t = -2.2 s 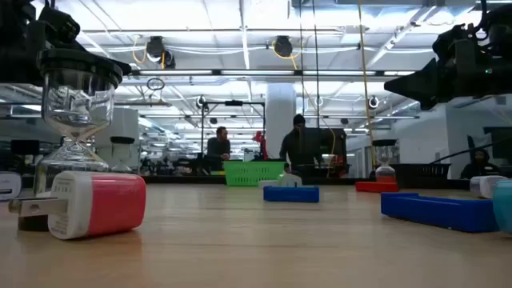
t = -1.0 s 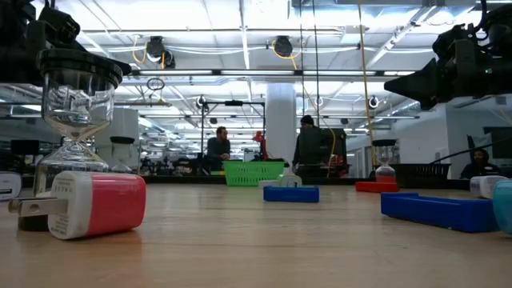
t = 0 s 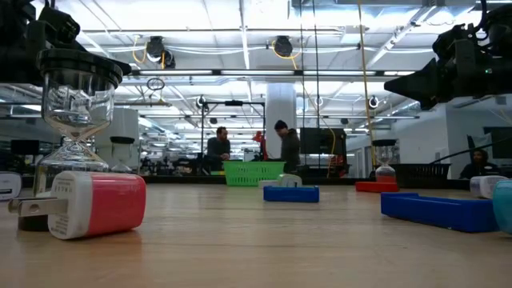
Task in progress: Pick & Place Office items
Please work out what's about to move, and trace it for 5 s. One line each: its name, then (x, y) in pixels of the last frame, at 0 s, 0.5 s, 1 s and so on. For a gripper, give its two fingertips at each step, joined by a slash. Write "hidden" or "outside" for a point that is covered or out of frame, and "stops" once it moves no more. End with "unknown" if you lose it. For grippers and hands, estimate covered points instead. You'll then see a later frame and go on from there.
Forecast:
robot's left gripper: (132, 69)/(130, 67) (132, 69)/(130, 68) (132, 69)/(130, 68) (132, 69)/(130, 68) (131, 54)/(130, 52) (133, 64)/(133, 64) stops
robot's right gripper: (387, 103)/(387, 103) (387, 103)/(387, 103) (386, 97)/(386, 98) (386, 88)/(386, 89) (384, 86)/(384, 86) (370, 98)/(371, 98) (357, 92)/(357, 92) (377, 111)/(377, 111) (395, 131)/(400, 133) (397, 137)/(408, 140) (389, 138)/(394, 140)

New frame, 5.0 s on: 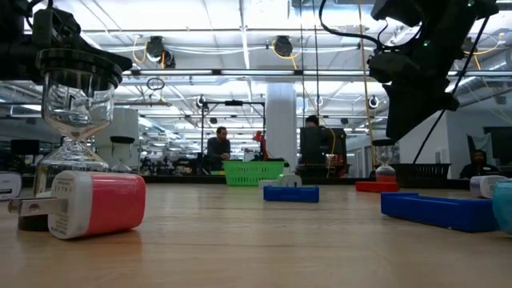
red rectangular block: (377, 186) (377, 186) (377, 186) (377, 186) (377, 186) (377, 186) (372, 186) (345, 164) (293, 129) (251, 105) (233, 90)
robot's left gripper: (133, 64)/(132, 62) (133, 64)/(132, 62) (133, 64)/(132, 62) (133, 64)/(132, 62) (133, 65)/(132, 63) (133, 65)/(132, 63) (133, 65)/(132, 63) (133, 66)/(133, 63) (146, 69)/(145, 66) (161, 87)/(160, 71) (187, 92)/(187, 68)
robot's right gripper: (389, 138)/(394, 140) (392, 139)/(401, 142) (388, 163)/(408, 163) (376, 176)/(400, 171) (374, 193)/(398, 192) (377, 195)/(393, 195) (377, 197)/(390, 196) (347, 170)/(356, 172) (292, 122)/(298, 123) (251, 115)/(255, 112) (236, 94)/(241, 89)

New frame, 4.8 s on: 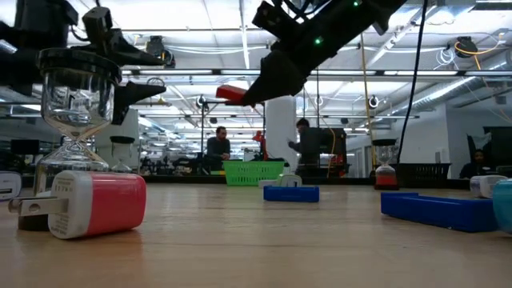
red rectangular block: (236, 95) (230, 83) (232, 83) (232, 83) (223, 83) (172, 88) hidden hidden hidden hidden hidden
robot's left gripper: (169, 89)/(167, 63) (212, 92)/(212, 68) (233, 87)/(231, 62) (232, 82)/(232, 75) (232, 86)/(232, 80) (188, 93)/(188, 87) outside outside outside outside outside
robot's right gripper: (241, 101)/(245, 97) (235, 91)/(239, 85) (237, 92)/(241, 85) (237, 91)/(241, 84) (260, 79)/(270, 63) (320, 101)/(324, 98) (331, 103)/(332, 103) stops

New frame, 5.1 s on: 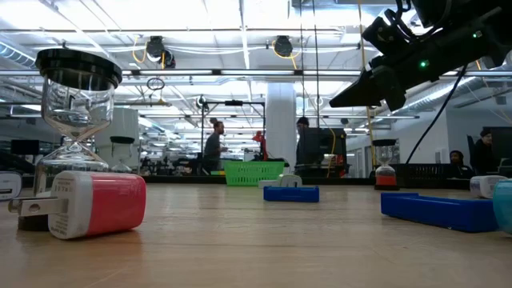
robot's left gripper: outside outside outside outside outside outside (76, 67)/(75, 66) (214, 38)/(214, 37) (226, 92)/(226, 92) stops
robot's right gripper: (330, 103)/(330, 103) (330, 103)/(330, 103) (330, 103)/(330, 103) (330, 103)/(330, 103) (330, 104)/(330, 104) (331, 105)/(331, 105) (330, 102)/(330, 102) (330, 102)/(330, 102) (330, 98)/(331, 98) (392, 109)/(392, 110) (466, 123)/(467, 123)

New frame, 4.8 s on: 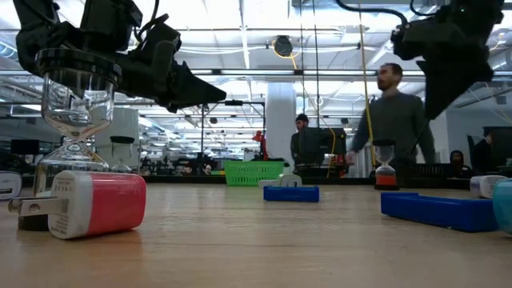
white and lavender USB charger: (490, 187) (490, 187) (490, 187) (490, 187) (490, 187) (490, 187) (490, 187) (492, 187) (489, 185) (475, 176) (443, 158)
robot's left gripper: (226, 94)/(226, 94) (228, 89)/(228, 89) (231, 82)/(231, 81) stops
robot's right gripper: (432, 119)/(433, 119) (478, 122)/(479, 122) outside (506, 150)/outside outside outside (487, 159)/outside (477, 188)/outside (490, 191)/(508, 192) (476, 180)/(491, 182) (442, 160)/(456, 163)

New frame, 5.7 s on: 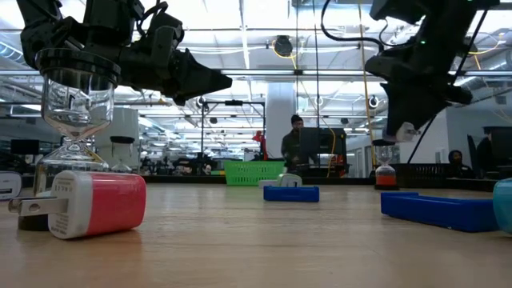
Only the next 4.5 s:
white and lavender USB charger: (398, 132) (387, 131) (389, 137) (384, 136) (391, 151) (397, 160) (396, 164) hidden hidden hidden
hourglass with red sand: (386, 165) (386, 165) (382, 164) (359, 177) stops
robot's right gripper: (391, 135)/(402, 138) (380, 135)/(391, 137) (383, 141)/(394, 142) (376, 139)/(386, 140) (383, 152)/(393, 151) (390, 164)/(399, 163) (388, 168)/(397, 167) (386, 170)/(395, 170) (384, 177)/(398, 177) (385, 167)/(401, 166)

